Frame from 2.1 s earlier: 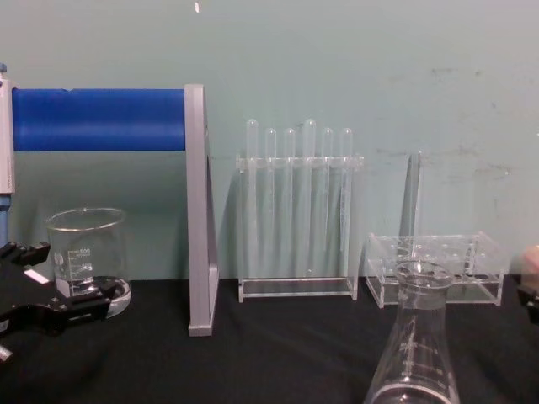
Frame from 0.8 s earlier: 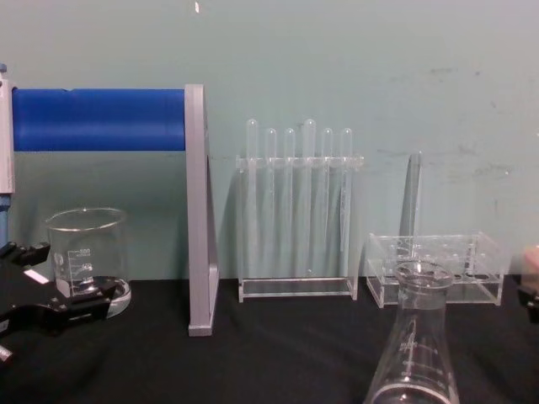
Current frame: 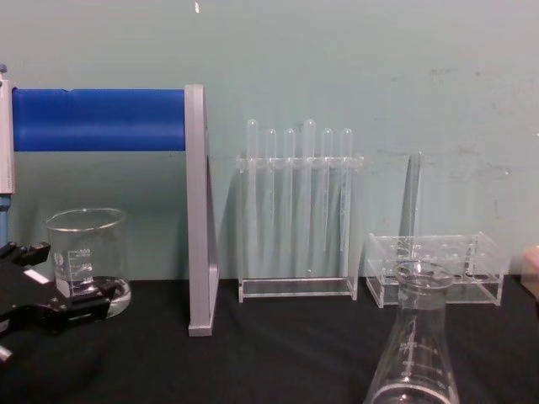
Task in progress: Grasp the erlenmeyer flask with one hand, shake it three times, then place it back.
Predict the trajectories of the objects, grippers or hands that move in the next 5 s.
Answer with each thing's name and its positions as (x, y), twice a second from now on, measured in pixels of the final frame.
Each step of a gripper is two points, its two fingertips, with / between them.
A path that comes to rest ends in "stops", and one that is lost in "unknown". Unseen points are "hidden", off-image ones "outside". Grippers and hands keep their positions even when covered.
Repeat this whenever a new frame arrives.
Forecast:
glass erlenmeyer flask: (415, 366) (415, 366) (415, 366) (415, 366) (415, 366) (415, 366) (415, 366) (418, 365) (427, 339) (439, 297) (440, 284)
right gripper: (537, 310)/(537, 274) (536, 341)/(537, 299) (480, 355)/(529, 310) (426, 347)/(483, 304) (391, 327)/(451, 291) (381, 317)/(446, 286) (379, 311)/(440, 286) (386, 306)/(427, 290) (398, 275)/(430, 262) (413, 226)/(446, 213) (415, 212)/(448, 199)

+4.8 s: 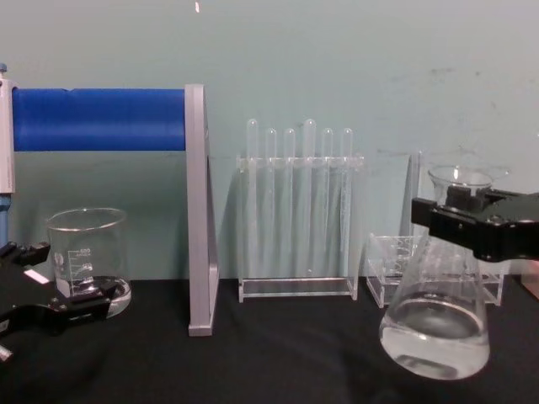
glass erlenmeyer flask: (441, 282) (438, 287) (425, 295) (404, 306) (383, 316) (438, 284) (471, 263) (444, 277) (416, 291) (395, 302) (392, 304)
right gripper: (416, 210)/(449, 197) (412, 214)/(446, 201) (397, 222)/(431, 209) (373, 234)/(407, 219) (349, 245)/(384, 229) (408, 217)/(443, 203) (445, 198)/(479, 186) (417, 208)/(451, 196) (389, 218)/(423, 205) (365, 229)/(399, 215) (360, 233)/(394, 218)

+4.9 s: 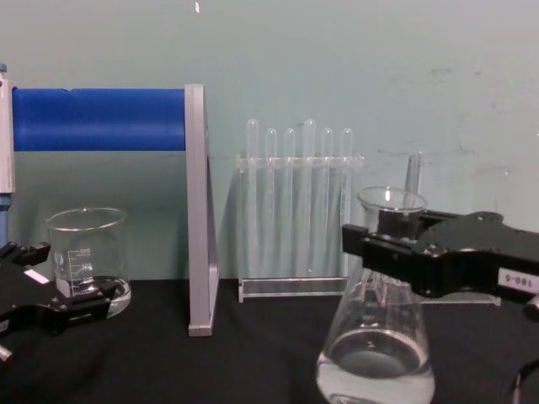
glass erlenmeyer flask: (380, 311) (443, 276) (493, 254) (490, 257) (441, 281) (385, 308) (360, 322) (405, 292) (465, 259) (506, 244) (486, 251)
right gripper: (347, 238)/(381, 223) (414, 211)/(447, 198) (468, 192)/(501, 182) (467, 195)/(500, 185) (414, 213)/(448, 201) (354, 234)/(388, 219) (325, 249)/(359, 232) (374, 220)/(407, 207) (439, 194)/(473, 183) (483, 183)/(516, 173) (463, 188)/(496, 178)

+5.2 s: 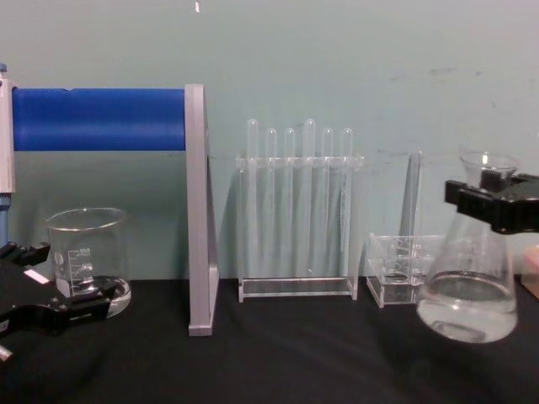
glass erlenmeyer flask: (472, 255) (440, 265) (433, 279) (423, 302) (411, 330) (404, 350) (405, 357) (405, 365) stops
right gripper: (449, 191)/(483, 181) (415, 198)/(449, 186) (407, 210)/(440, 198) (398, 232)/(430, 221) (385, 264)/(417, 254) (377, 287)/(409, 277) (375, 295)/(407, 284) (374, 303)/(406, 291) (373, 309)/(417, 292) (371, 314)/(430, 290) (399, 325)/(460, 295)

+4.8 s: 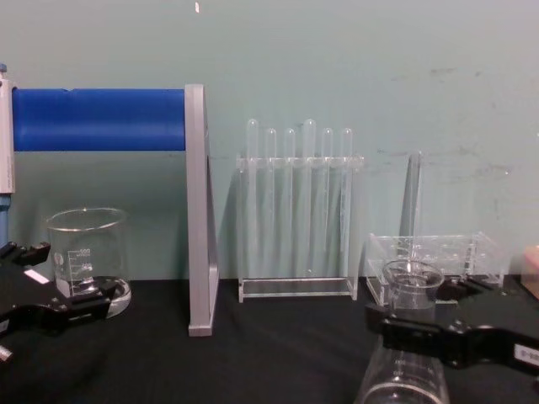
right gripper: (371, 317)/(438, 290) (442, 337)/(494, 303) (505, 338)/(537, 300) (516, 279)/(537, 248) (508, 267)/(537, 238) (504, 272)/(537, 242) stops

